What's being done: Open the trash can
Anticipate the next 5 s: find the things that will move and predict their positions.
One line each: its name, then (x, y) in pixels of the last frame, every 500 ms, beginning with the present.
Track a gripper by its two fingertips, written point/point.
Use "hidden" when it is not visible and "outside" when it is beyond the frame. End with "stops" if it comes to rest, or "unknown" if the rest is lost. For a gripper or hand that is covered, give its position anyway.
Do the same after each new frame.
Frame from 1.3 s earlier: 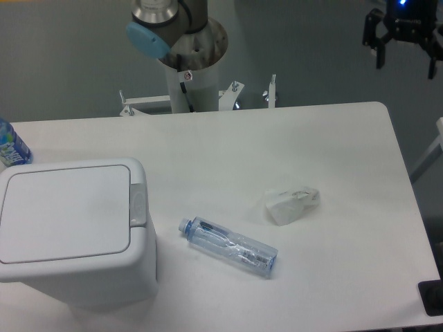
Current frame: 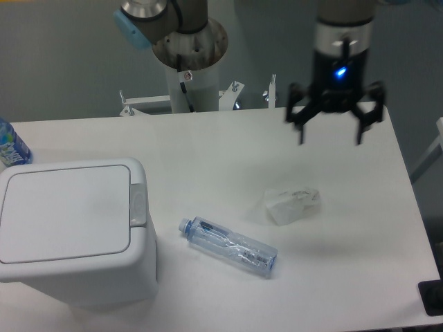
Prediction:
white trash can lid: (66, 214) (66, 214) (66, 214) (66, 214) (66, 214) (66, 214) (66, 214) (66, 214) (66, 214) (21, 198) (8, 209)
gripper: (363, 138)/(310, 138) (283, 177)/(232, 176) (239, 190)/(186, 187) (207, 204)/(154, 198) (201, 208)/(148, 202) (198, 210)/(145, 204) stops

